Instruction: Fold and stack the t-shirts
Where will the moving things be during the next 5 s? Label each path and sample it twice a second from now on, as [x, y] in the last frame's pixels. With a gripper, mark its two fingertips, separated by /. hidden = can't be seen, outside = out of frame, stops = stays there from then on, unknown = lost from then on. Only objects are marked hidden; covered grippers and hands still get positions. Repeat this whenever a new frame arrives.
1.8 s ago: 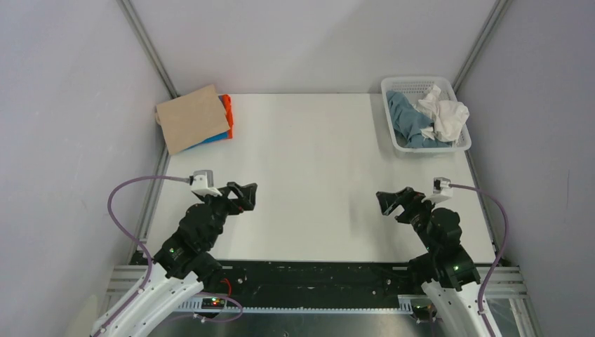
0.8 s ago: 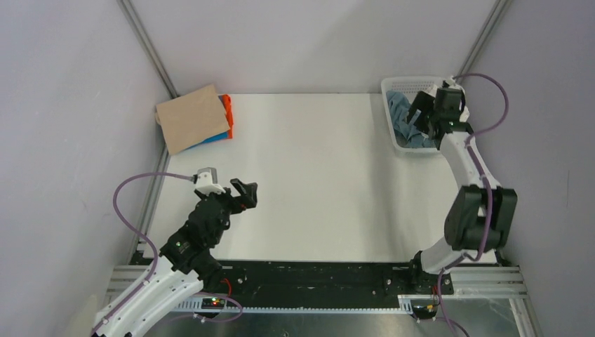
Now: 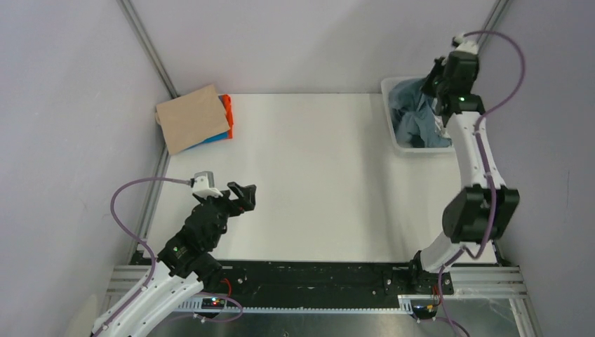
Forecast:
blue-grey t-shirt: [416, 114] [415, 89] [358, 111] [313, 144] [329, 211] [331, 210] [332, 210] [332, 210] [328, 209] [307, 198] [307, 173]
crumpled white t-shirt: [443, 115] [438, 118] [430, 120] [424, 122] stops
robot's left gripper: [230, 190]/[254, 185] [231, 190]/[254, 185] [231, 191]/[254, 186] [229, 196]/[252, 190] [238, 212]/[261, 204] [252, 233]/[274, 226] [269, 228]/[279, 225] [273, 227]/[273, 227] [269, 222]/[269, 222] [238, 172]/[238, 172] [148, 145]/[148, 145]
robot's right gripper: [426, 81]/[426, 81] [430, 13]/[430, 13] outside [356, 14]/[356, 14] [400, 190]/[412, 197] [374, 188]/[399, 192] [321, 195]/[345, 186] [319, 193]/[336, 186] [341, 181]/[341, 181] [395, 144]/[395, 144] [461, 134]/[461, 134]

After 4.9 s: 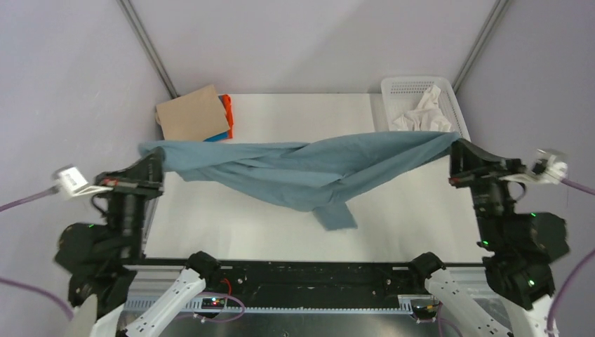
blue-grey t-shirt: [309, 170] [294, 198] [290, 207] [291, 201] [288, 195] [288, 195] [288, 195] [289, 192] [294, 184] [311, 169] [305, 185]
robot's left gripper: [160, 145]/[160, 145] [108, 128]/[108, 128] [222, 113]/[246, 105] [262, 156]/[290, 155] [285, 252]/[307, 263] [286, 275]/[300, 280] [284, 275]/[296, 279] [293, 278]/[293, 278] [267, 203]/[267, 203] [174, 126]/[174, 126] [122, 116]/[122, 116]
robot's right gripper: [453, 132]/[453, 132] [472, 141]/[472, 141] [407, 184]/[407, 184] [403, 184]/[403, 184] [398, 186]/[398, 186] [399, 186]/[399, 186] [400, 186]/[400, 186] [400, 185]/[400, 185] [399, 175]/[399, 175] [422, 128]/[422, 128] [484, 127]/[484, 127]

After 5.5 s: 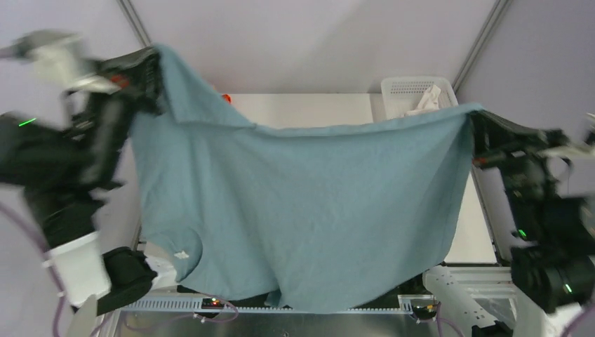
blue-grey t-shirt: [299, 199] [308, 209] [309, 219] stops
robot's left gripper: [165, 43]/[165, 43] [255, 107]/[268, 111] [246, 103]/[273, 106] [257, 140]/[281, 135] [263, 142]/[285, 135] [272, 140]/[282, 136] [278, 141]/[278, 141] [288, 122]/[295, 115] [287, 112]/[305, 98] [242, 180]/[266, 170] [238, 191]/[261, 182]
robot's right gripper: [474, 104]/[474, 104] [393, 141]/[400, 143] [370, 136]/[398, 141] [353, 179]/[378, 182] [353, 187]/[378, 191] [353, 187]/[378, 191] [354, 187]/[378, 191] [355, 187]/[379, 191] [356, 186]/[380, 190] [360, 183]/[385, 188] [360, 165]/[384, 171]

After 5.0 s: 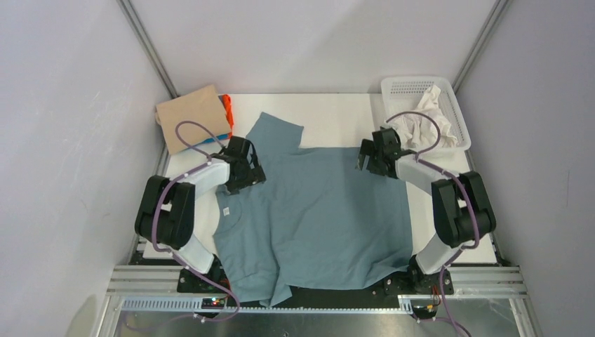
blue-grey t-shirt: [309, 215] [308, 206] [311, 186] [311, 175] [311, 174] [311, 174] [311, 174] [311, 178] [311, 184] [311, 183] [312, 179]
crumpled white t-shirt: [424, 122] [429, 119] [435, 116] stops
robot's left gripper: [238, 191]/[261, 182] [238, 182]/[259, 171] [242, 166]/[263, 156] [243, 144]/[264, 135] [222, 188]/[246, 176] [228, 217]/[248, 202] [232, 211]/[251, 197] [231, 209]/[251, 194] [231, 210]/[251, 195] [232, 201]/[253, 188] [239, 185]/[260, 173]
robot's right gripper: [360, 166]/[384, 172] [358, 151]/[379, 158] [356, 126]/[377, 132] [354, 111]/[375, 115] [294, 187]/[302, 163] [277, 256]/[264, 232] [275, 251]/[274, 248] [273, 243]/[273, 242] [304, 258]/[297, 234] [327, 205]/[349, 198] [345, 182]/[366, 186]

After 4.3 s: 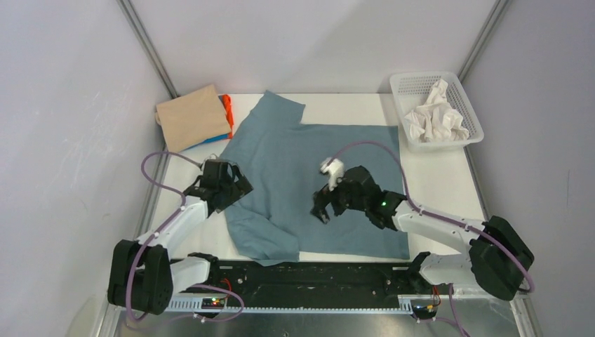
robot's left gripper: [230, 202]/[251, 188] [236, 193]/[257, 181] [239, 173]/[262, 163] [248, 222]/[275, 220] [243, 244]/[270, 253] [251, 241]/[269, 248] [256, 246]/[268, 251] [264, 242]/[270, 243] [267, 246]/[267, 246] [263, 261]/[263, 261] [264, 261]/[264, 261]
robot's right gripper: [310, 212]/[327, 195] [342, 189]/[364, 192] [351, 183]/[373, 186] [379, 179]/[401, 191] [373, 195]/[396, 205] [373, 197]/[396, 206] [374, 201]/[397, 210] [375, 204]/[398, 214] [376, 219]/[397, 233] [379, 238]/[395, 252] [383, 237]/[392, 246]

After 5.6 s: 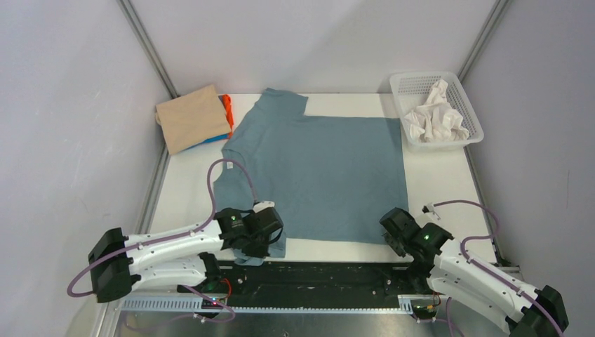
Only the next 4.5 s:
blue-grey t-shirt: [310, 177] [310, 177] [309, 175] [308, 169] [308, 160] [309, 157] stops
robot's left gripper: [264, 254]/[264, 254] [262, 247]/[262, 247] [260, 239]/[260, 239] [256, 204]/[256, 204] [253, 176]/[253, 176] [259, 159]/[259, 159] [261, 150]/[261, 150] [250, 119]/[270, 134] [240, 130]/[268, 129] [256, 170]/[280, 168]
robot's right gripper: [386, 236]/[392, 242] [385, 237]/[390, 243] [385, 237]/[385, 237] [381, 207]/[381, 207] [380, 186]/[380, 186] [379, 178]/[379, 178] [381, 172]/[381, 172] [382, 149]/[398, 156] [357, 165]/[383, 170] [360, 175]/[384, 180]

